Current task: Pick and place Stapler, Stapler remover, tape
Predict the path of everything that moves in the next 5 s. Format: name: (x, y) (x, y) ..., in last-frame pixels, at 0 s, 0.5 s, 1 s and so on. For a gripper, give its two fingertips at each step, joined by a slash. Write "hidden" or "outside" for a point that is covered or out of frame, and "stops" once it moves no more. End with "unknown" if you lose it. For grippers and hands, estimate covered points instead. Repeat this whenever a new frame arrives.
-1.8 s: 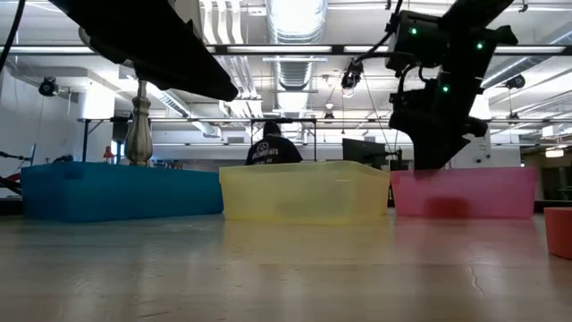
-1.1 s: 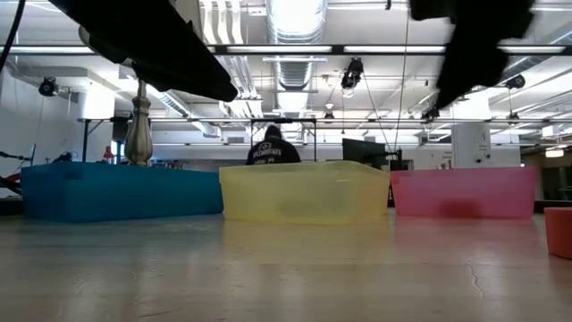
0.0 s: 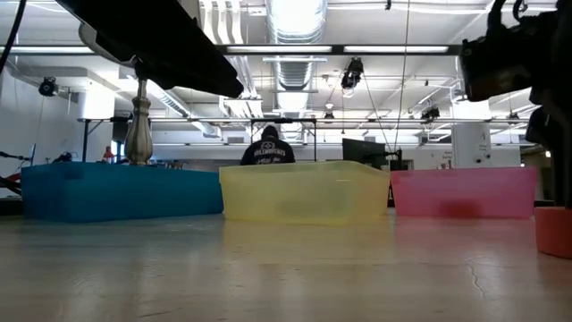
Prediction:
red tape roll: (562, 233) (516, 174) (459, 123) hidden hidden (410, 177) hidden hidden hidden hidden hidden
robot's left gripper: (240, 91)/(234, 78) (240, 92)/(235, 79) (241, 91)/(235, 79) (240, 93)/(234, 81) (241, 93)/(234, 82) (241, 93)/(235, 82) (241, 93)/(236, 80) (244, 87)/(238, 72) (80, 140)/(29, 131) outside outside
robot's right gripper: outside/(569, 222) (516, 183)/(515, 184) (458, 106)/(459, 105) (431, 147)/(433, 146) (438, 187)/(440, 186) (418, 183)/(427, 179) (421, 169)/(431, 168) (445, 142)/(450, 145) (452, 106)/(445, 119) (388, 132)/(384, 141) (374, 128)/(372, 140)

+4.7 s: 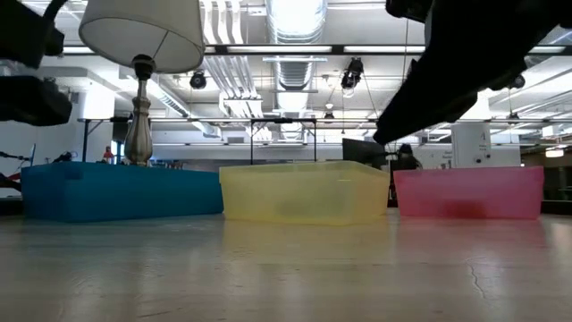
red tape roll: hidden hidden (81, 154) (257, 56) (272, 14) (280, 15) (288, 16) (308, 36) (345, 37) (391, 25) (448, 83)
robot's left gripper: outside outside (135, 170)/(127, 168) (272, 72)/(271, 68) (293, 23)/(293, 15) (297, 19)/(298, 11) (294, 26)/(296, 17) (289, 42)/(292, 24) (282, 60)/(285, 43) stops
robot's right gripper: (382, 130)/(378, 141) (360, 125)/(362, 136) (323, 108)/(328, 119) (293, 4)/(292, 34) outside/(277, 1) outside/(276, 5) outside/(277, 4) (293, 26)/(293, 36) outside/(333, 11) outside/(381, 7) (434, 88)/(435, 89)

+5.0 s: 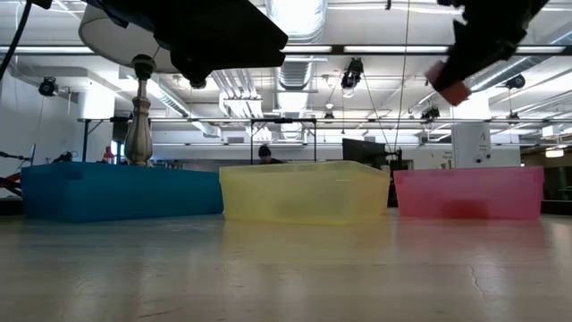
red tape roll: (448, 83) (492, 146) hidden hidden hidden hidden hidden hidden hidden hidden hidden
robot's left gripper: (282, 61)/(285, 43) (282, 60)/(285, 43) (282, 60)/(286, 43) (282, 60)/(285, 43) (282, 61)/(286, 43) (283, 56)/(285, 44) (276, 24)/(276, 24) (171, 1)/(171, 1) (137, 43)/(137, 43) (126, 71)/(126, 71) (127, 65)/(126, 65)
robot's right gripper: (434, 88)/(435, 89) (472, 150)/(477, 148) (467, 184)/(475, 181) (451, 171)/(461, 170) (391, 66)/(391, 70) outside outside outside (451, 56)/(451, 56) (466, 89)/(466, 89) (470, 80)/(469, 80)

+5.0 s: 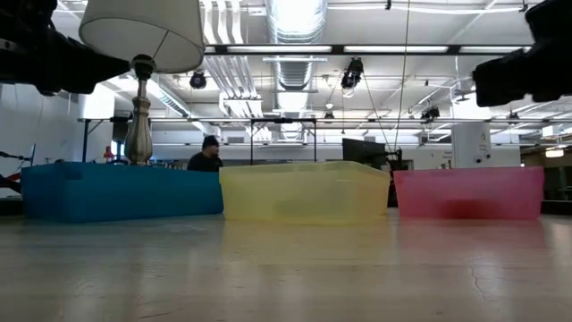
robot's right gripper: (470, 80)/(469, 80) (545, 58)/(545, 58) outside outside (568, 24)/(568, 24) (526, 13)/(526, 13) (516, 20)/(516, 20) stops

